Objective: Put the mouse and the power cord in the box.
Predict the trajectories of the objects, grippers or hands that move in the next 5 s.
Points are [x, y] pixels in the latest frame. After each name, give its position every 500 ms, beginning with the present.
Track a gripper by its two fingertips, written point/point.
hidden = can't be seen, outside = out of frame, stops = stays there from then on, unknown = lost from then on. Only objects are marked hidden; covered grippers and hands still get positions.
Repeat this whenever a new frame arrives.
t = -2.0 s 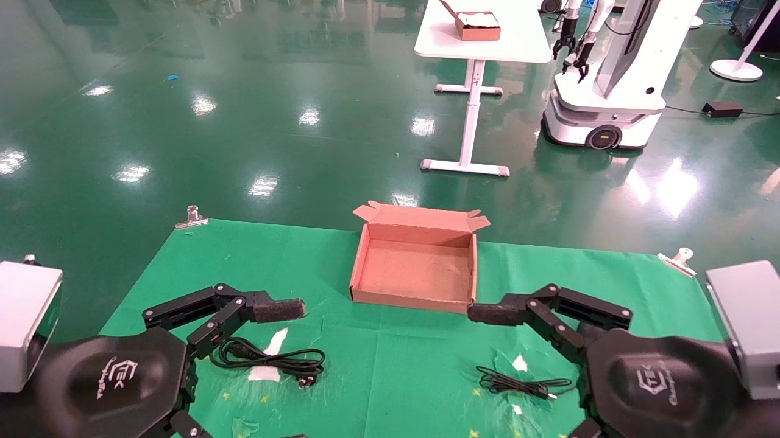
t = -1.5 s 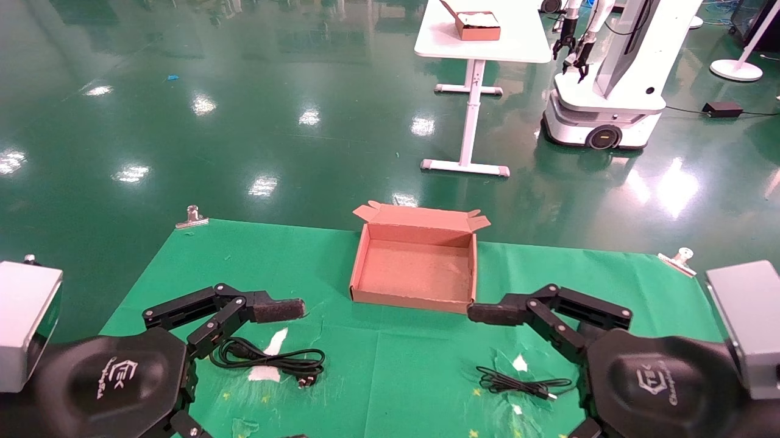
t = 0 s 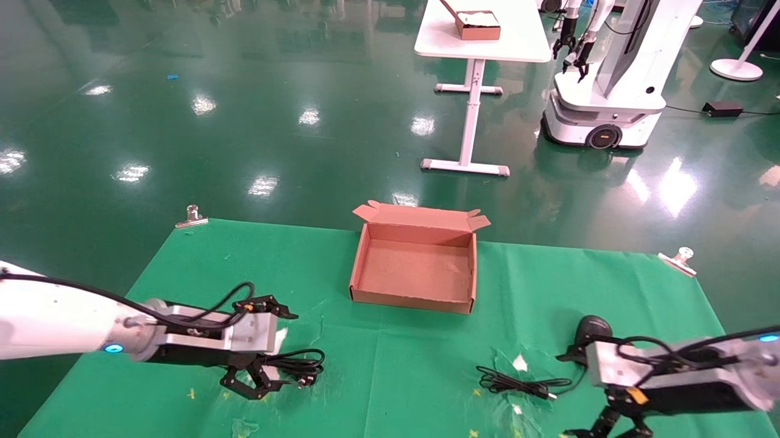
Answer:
black wired mouse: [594, 335] [594, 335] [594, 335] [594, 335] [594, 335] [590, 324] [585, 310] [563, 293] [471, 261] [438, 264] [434, 275]
black bundled power cord: [269, 361] [269, 361] [269, 361] [271, 359] [275, 355] [283, 310] [293, 255] [311, 191] [363, 93] [393, 84] [400, 113]
robot's left gripper: [291, 377]/[298, 326] [273, 372]/[282, 326] [266, 372]/[276, 327] [268, 370]/[277, 330] [273, 362]/[278, 339] [276, 355]/[278, 346] [291, 321]/[292, 314] [308, 189]/[306, 182] [360, 92]/[357, 85] [396, 96]/[392, 89] [398, 122]/[395, 116]
robot's right gripper: [564, 411]/[560, 355] [553, 398]/[549, 348] [546, 399]/[542, 350] [544, 396]/[541, 352] [540, 387]/[539, 361] [538, 378]/[538, 370] [551, 329]/[552, 324] [568, 188]/[569, 182] [474, 154]/[475, 149] [452, 201]/[453, 196] [433, 240]/[434, 235]

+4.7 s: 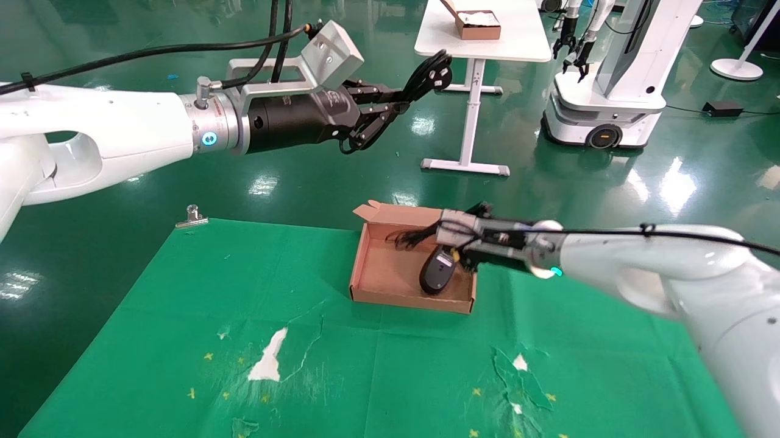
black bundled power cord: [401, 99] [399, 123] [419, 151] [431, 210] [434, 263] [427, 262] [423, 252] [418, 268] [414, 286] stops
robot's left gripper: [399, 107]/[396, 101] [402, 131]/[399, 125] [418, 153]/[416, 147] [434, 217]/[432, 210] [436, 267]/[434, 261] [428, 268]/[426, 262] [426, 256]/[424, 251] [428, 262]/[423, 251] [434, 297]/[420, 272] [427, 319]/[404, 278] [390, 335]/[368, 279]
robot's right gripper: [443, 224]/[444, 219] [435, 239]/[436, 234] [465, 212]/[470, 198] [522, 164]/[533, 128] [582, 150]/[598, 96] [608, 169]/[623, 113] [609, 170]/[624, 113] [607, 170]/[622, 114] [571, 180]/[592, 124] [531, 204]/[556, 148] [501, 253]/[524, 190]

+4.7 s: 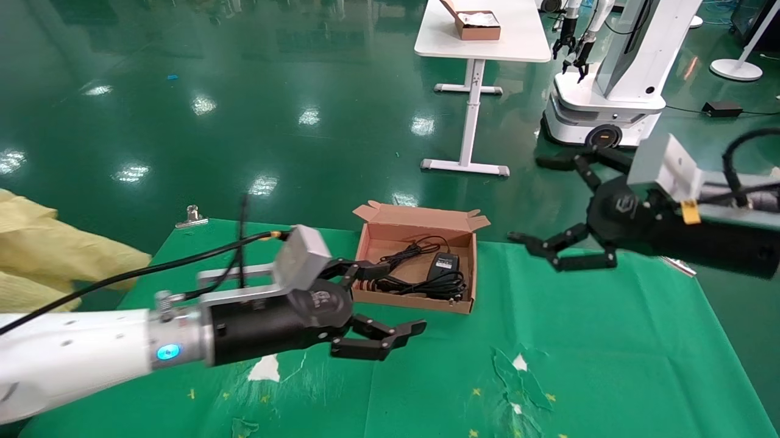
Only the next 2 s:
robot's left gripper: [416, 323]/[392, 278] [365, 352]/[347, 285] [294, 434]/[293, 326] stops
robot's right gripper: [518, 219]/[543, 162] [491, 286]/[511, 217] [476, 415]/[482, 311] [476, 431]/[481, 322] [476, 420]/[482, 314]

